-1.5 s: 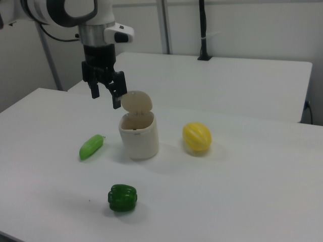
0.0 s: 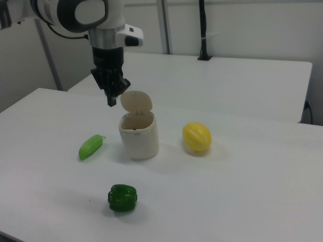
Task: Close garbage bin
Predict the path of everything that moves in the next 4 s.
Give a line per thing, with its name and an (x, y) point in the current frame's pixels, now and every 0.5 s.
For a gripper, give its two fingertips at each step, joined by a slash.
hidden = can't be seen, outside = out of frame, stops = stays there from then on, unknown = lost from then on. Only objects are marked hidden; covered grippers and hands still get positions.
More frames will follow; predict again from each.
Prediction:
beige bin lid: (136, 102) (136, 102) (136, 104) (136, 107) (136, 110) (137, 116) (137, 120) stops
gripper: (114, 105)/(113, 105) (128, 95)/(128, 95) (136, 77)/(136, 77) (134, 93)/(134, 93) (134, 108)/(134, 108) (135, 125)/(135, 125) (135, 125)/(135, 125) (139, 107)/(135, 106) (132, 112)/(112, 103)

